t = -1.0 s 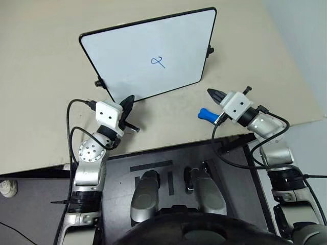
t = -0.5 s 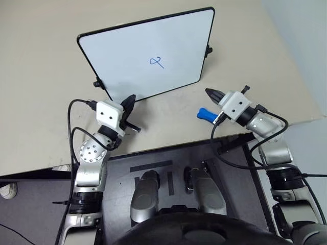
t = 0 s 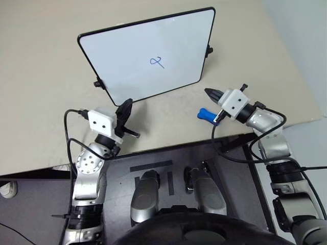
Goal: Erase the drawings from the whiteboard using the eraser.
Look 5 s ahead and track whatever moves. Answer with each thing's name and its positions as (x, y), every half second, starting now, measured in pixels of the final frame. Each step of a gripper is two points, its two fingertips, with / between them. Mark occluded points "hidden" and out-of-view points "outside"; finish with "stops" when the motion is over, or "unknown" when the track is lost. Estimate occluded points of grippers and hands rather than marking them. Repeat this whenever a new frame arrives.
blue bone-shaped eraser: (209, 116) (209, 116) (209, 116) (209, 115) (201, 102) (185, 86) (169, 70) (164, 59) (165, 67) (162, 63) (158, 63)
left gripper: (130, 99)/(132, 100) (139, 100)/(142, 101) (141, 99)/(143, 100) (143, 98)/(145, 99) (144, 97)/(146, 98) (143, 95)/(145, 96) (142, 94)/(144, 95) (143, 93)/(145, 94) (145, 92)/(147, 93) (147, 91)/(149, 92) (148, 90)/(150, 91)
right gripper: (204, 90)/(205, 88) (204, 109)/(213, 96) (203, 112)/(210, 103) (202, 115)/(207, 110) (194, 104)/(197, 101) (178, 90)/(181, 87) (163, 75)/(165, 72) (157, 65)/(159, 61) (159, 73)/(161, 69) (156, 69)/(158, 65) (152, 69)/(153, 65)

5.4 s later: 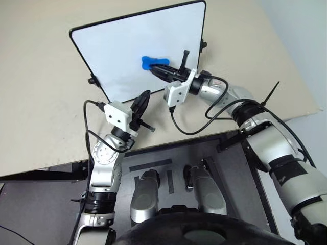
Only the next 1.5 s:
blue bone-shaped eraser: (155, 63) (170, 64) (198, 106) (205, 115)
right gripper: (149, 69)/(150, 65) (163, 70)/(164, 66) (191, 110)/(193, 105) (193, 119)/(203, 95)

